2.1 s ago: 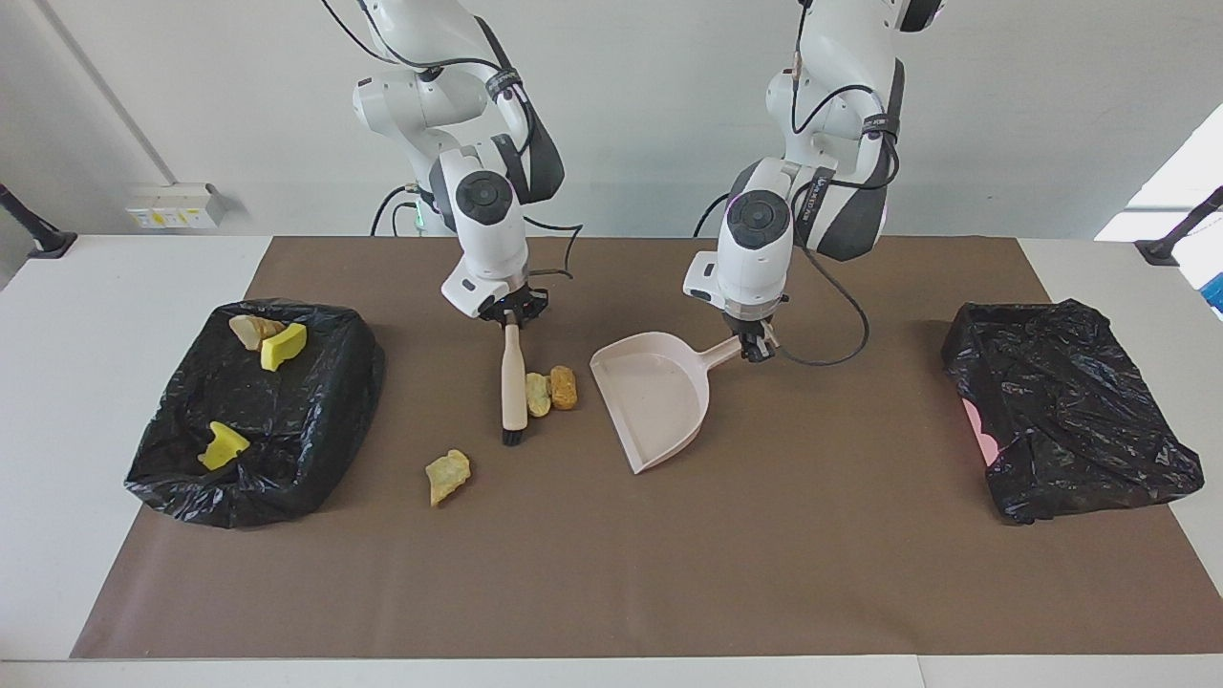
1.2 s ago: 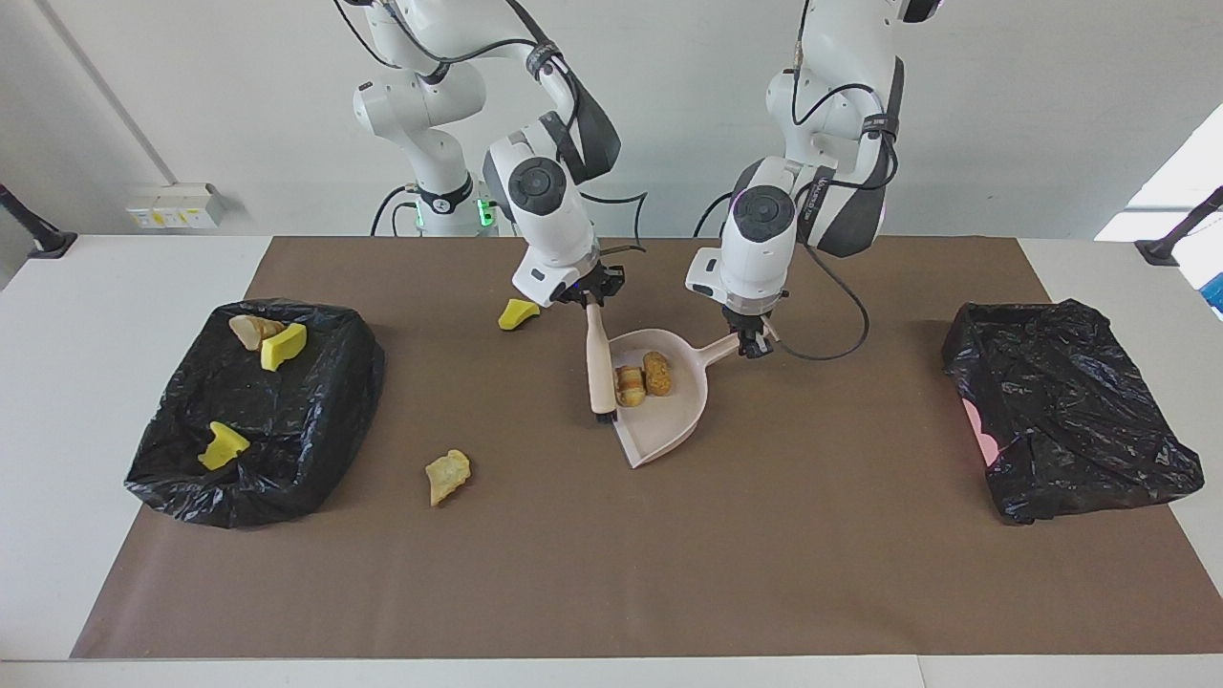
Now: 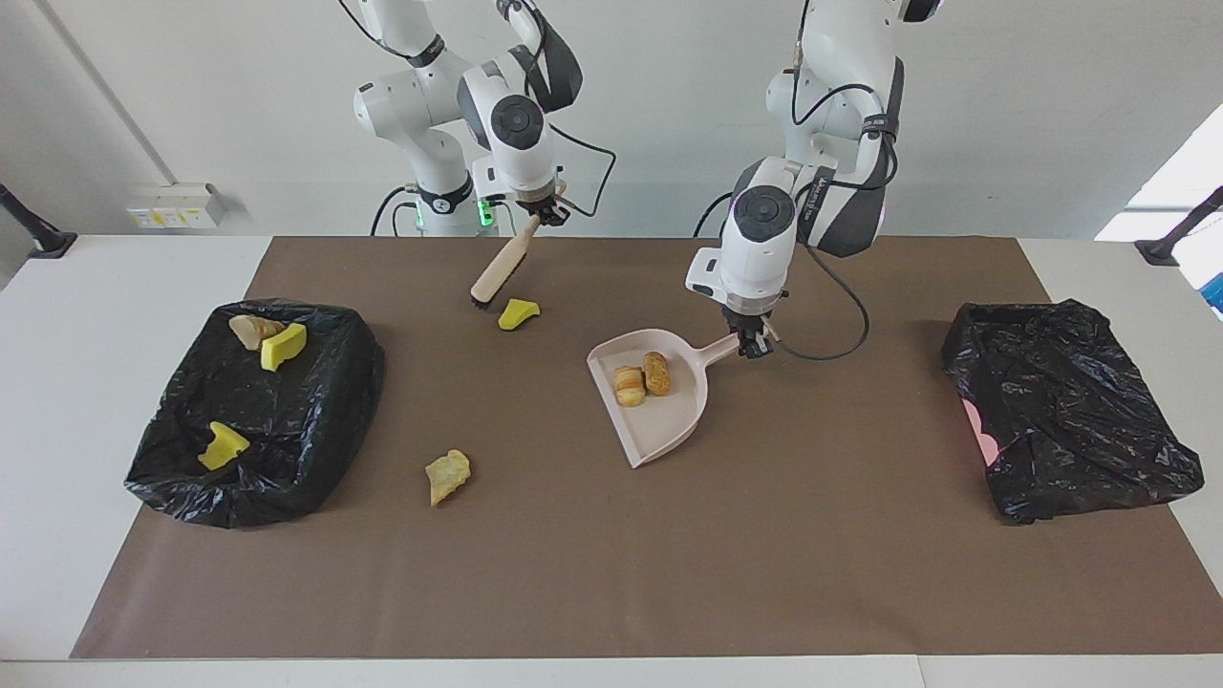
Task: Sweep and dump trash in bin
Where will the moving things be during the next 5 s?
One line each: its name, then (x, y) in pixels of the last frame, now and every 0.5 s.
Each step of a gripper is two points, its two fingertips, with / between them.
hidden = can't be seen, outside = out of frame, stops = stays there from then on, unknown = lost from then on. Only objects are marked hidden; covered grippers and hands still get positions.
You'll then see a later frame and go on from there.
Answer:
beige hand brush: (504, 262) (533, 289) (550, 341) (589, 341) (555, 356) (464, 400) (398, 454) (443, 471) (530, 446) (607, 406) (590, 397)
striped golden bread piece: (629, 386) (629, 386) (629, 386) (642, 387) (648, 392) (646, 400) (646, 409) (647, 407) (651, 403) stops
orange-brown nugget: (657, 373) (657, 373) (657, 373) (671, 374) (677, 376) (676, 383) stops
bright yellow sponge scrap: (518, 313) (527, 335) (572, 374) (616, 376) (627, 374) (618, 380) (615, 390) (617, 387) (622, 379) (631, 370) (635, 371)
pale yellow crumpled scrap: (447, 476) (447, 476) (447, 476) (447, 476) (447, 476) (447, 476) (447, 476) (474, 468) (554, 439) (630, 400) (635, 399)
robot's right gripper: (537, 215)/(547, 222) (561, 250)/(571, 256) (550, 295)/(562, 296) (583, 292)/(596, 288) (532, 299)/(545, 296) (441, 337)/(456, 335) (374, 394)/(391, 393) (409, 415)/(424, 413) (501, 392)/(515, 389) (589, 347)/(602, 342) (555, 348)/(568, 344)

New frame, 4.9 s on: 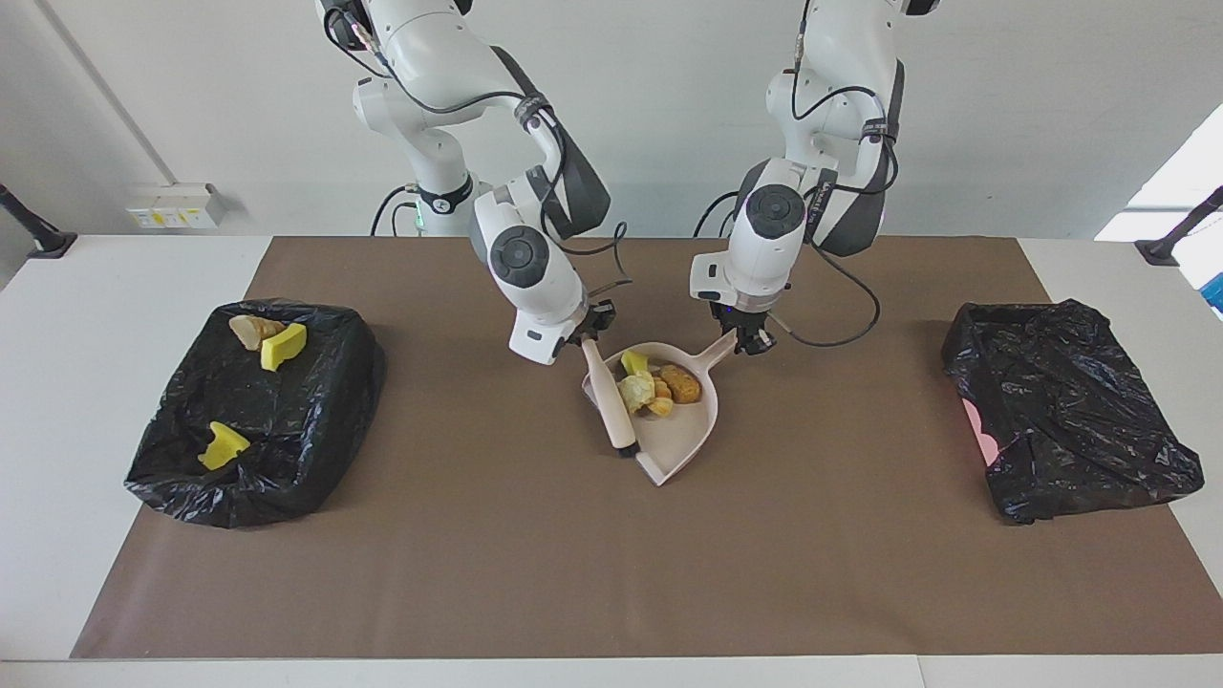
beige hand brush: (610, 396) (535, 403) (535, 369) (596, 326) (651, 301) (665, 305) (665, 292) stops
pale pink dustpan: (655, 403) (664, 419) (722, 426) (869, 393) (1027, 371) (1114, 325) (1165, 322) (1157, 333) (1152, 335) (1152, 326) (1149, 321)
striped golden bread piece: (657, 398) (663, 419) (718, 428) (862, 397) (1014, 375) (1099, 329) (1157, 333) (1117, 350) (1083, 372) stops
orange-brown nugget: (680, 384) (686, 397) (739, 399) (872, 363) (1014, 339) (1101, 296) (1163, 300) (1111, 315) (1080, 319) (1057, 339) (1057, 355)
bright yellow sponge scrap: (634, 365) (636, 388) (680, 397) (813, 373) (960, 356) (1042, 308) (1098, 311) (1063, 333) (1043, 346) (1034, 336) (1036, 336)
pale yellow crumpled scrap: (636, 390) (631, 425) (684, 439) (832, 414) (989, 396) (1070, 342) (1115, 343) (1049, 351) (1013, 354) stops
robot's left gripper: (727, 338)/(739, 350) (728, 344)/(741, 355) (774, 340)/(790, 349) (901, 291)/(922, 297) (1029, 268)/(1050, 275) (1119, 227)/(1141, 234) (1208, 226)/outside outside outside outside outside
robot's right gripper: (580, 342)/(592, 337) (507, 349)/(521, 345) (520, 308)/(535, 307) (588, 257)/(602, 257) (641, 253)/(653, 253) (653, 259)/(667, 259) (632, 244)/(679, 244) (571, 229)/(625, 225) (488, 233)/(549, 222) (407, 241)/(473, 232) (340, 240)/(409, 237)

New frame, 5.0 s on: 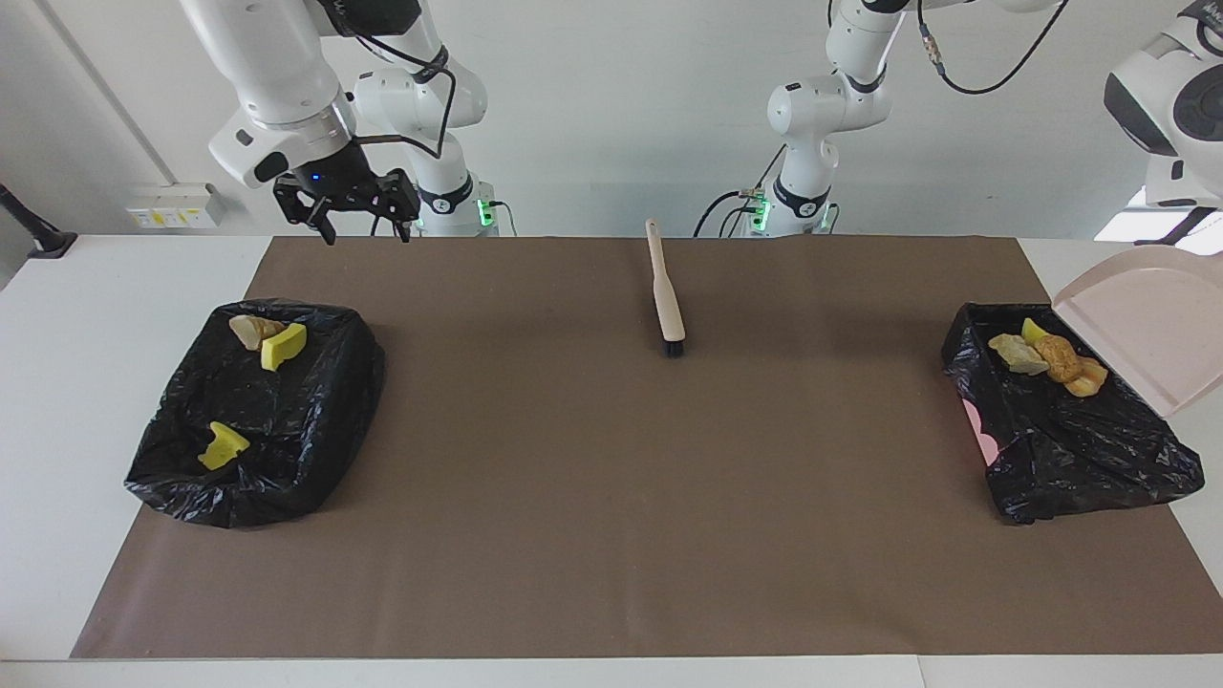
pale pink dustpan: (1149, 321) (1091, 357) (1051, 403) (880, 444) (707, 483) (653, 472) stops
robot's left gripper: outside (1172, 249)/(1198, 261) (1064, 280)/(1092, 286) (860, 330)/(882, 332) (696, 382)/(715, 383) (654, 376)/(671, 378) (639, 378)/(656, 380) (634, 377)/(679, 380) (720, 371)/(774, 369) (825, 333)/(880, 331) (909, 309)/(964, 310)
robot's right gripper: (336, 239)/(405, 238) (251, 242)/(318, 249) (219, 240)/(284, 250) (228, 235)/(295, 243) (245, 237)/(316, 243) (248, 235)/(318, 241) stops

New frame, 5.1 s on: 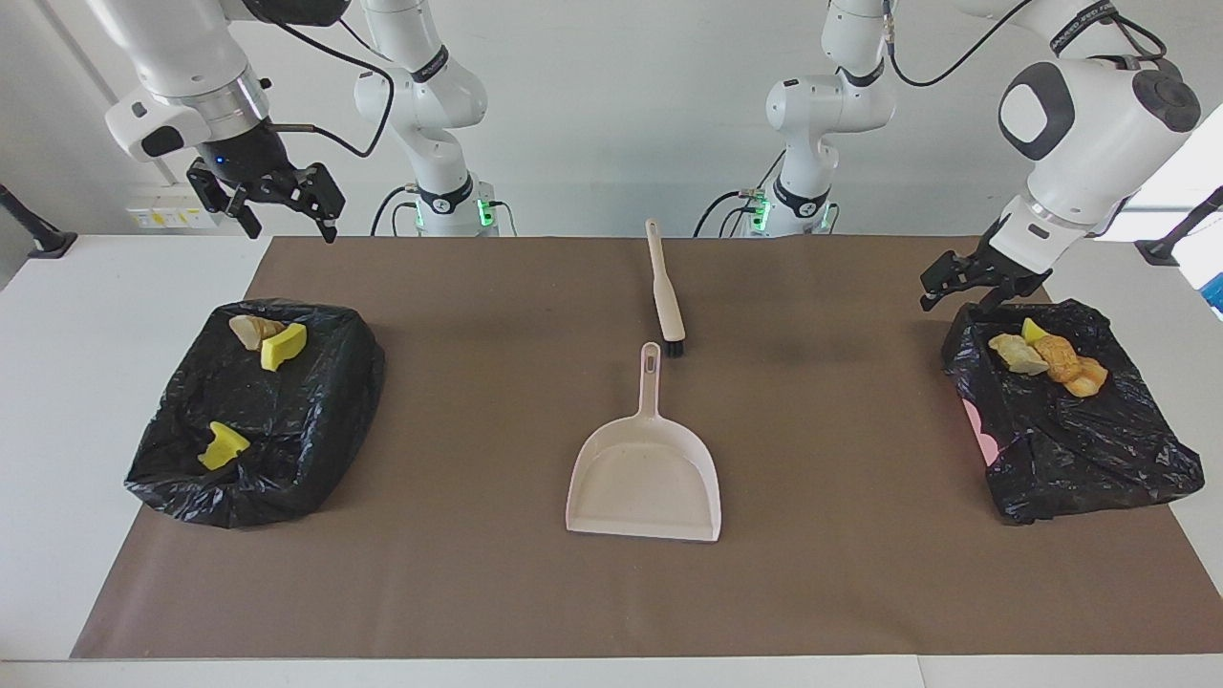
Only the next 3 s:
robot's left gripper: (924, 307)/(979, 308) (998, 288)/(1067, 286) (999, 248)/(1069, 248) (991, 243)/(1060, 243) (977, 220)/(1044, 222) stops

